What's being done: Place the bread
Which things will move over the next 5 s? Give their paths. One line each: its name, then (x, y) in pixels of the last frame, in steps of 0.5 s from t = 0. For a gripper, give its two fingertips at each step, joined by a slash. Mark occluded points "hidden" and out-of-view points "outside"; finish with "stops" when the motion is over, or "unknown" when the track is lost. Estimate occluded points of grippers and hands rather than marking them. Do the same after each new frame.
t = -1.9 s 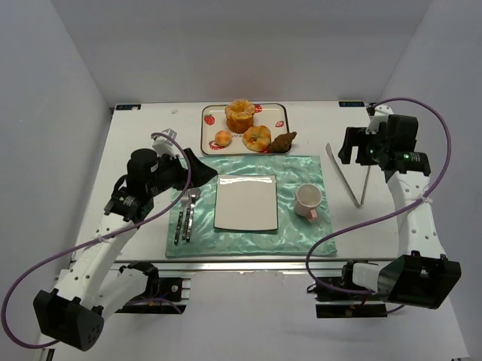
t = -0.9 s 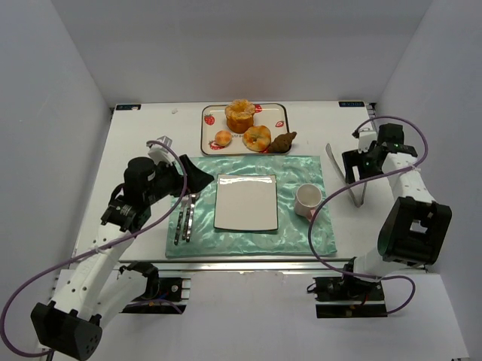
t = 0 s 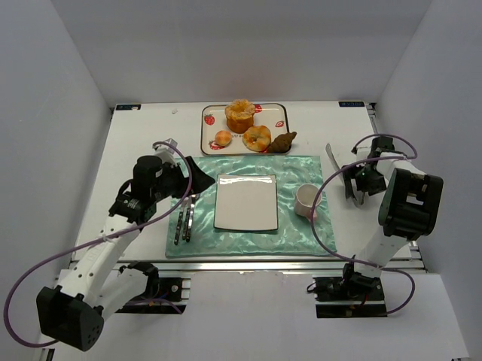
metal tongs: (353, 176) (353, 173) (353, 169) (355, 159) (338, 133) (304, 115) (278, 117) (267, 115) (267, 114) (272, 115) (267, 114)
robot's left gripper: (195, 184)/(213, 180) (195, 182)/(214, 177) (194, 181)/(213, 176) (191, 180)/(211, 175) (190, 180)/(209, 175) (186, 183)/(205, 178) (183, 185)/(202, 179) (182, 184)/(201, 176) stops
robot's right gripper: (348, 197)/(369, 195) (347, 186)/(369, 185) (348, 182)/(365, 181) (353, 179)/(357, 179) (342, 137)/(353, 135) (306, 132)/(317, 128) (283, 126)/(293, 125) (268, 125)/(278, 125) (270, 127)/(278, 127) (275, 125)/(283, 126) (270, 124)/(279, 125)

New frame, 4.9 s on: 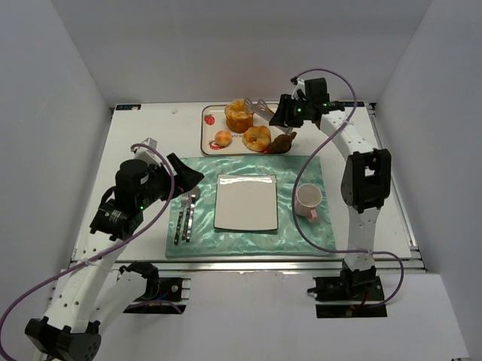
metal tongs: (267, 114) (267, 116) (266, 116) (263, 114) (262, 104) (268, 127) (278, 176) (282, 186) (282, 181) (300, 161) (333, 145)
tall round golden bread: (239, 116) (239, 116) (238, 116) (236, 115) (234, 105) (231, 129) (241, 180) (247, 193) stops
robot's right gripper: (270, 123)/(279, 125) (268, 125)/(277, 126) (266, 125)/(272, 126) (263, 124)/(268, 126) (264, 115)/(268, 116) (275, 128)/(279, 129) (288, 192)/(292, 191) (291, 199)/(295, 199) (291, 195)/(297, 194) (296, 176)/(302, 174) (334, 154)/(342, 155)

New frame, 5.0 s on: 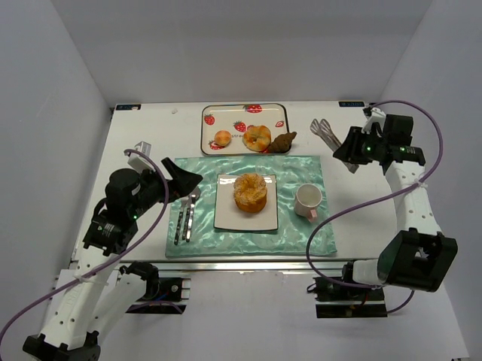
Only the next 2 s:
metal tongs: (333, 144) (349, 167) (350, 174) (352, 181) (352, 181)
robot's right gripper: (334, 154)/(342, 155) (348, 176)/(357, 177) (347, 195)/(361, 195) (346, 192)/(367, 191) (345, 168)/(368, 165)

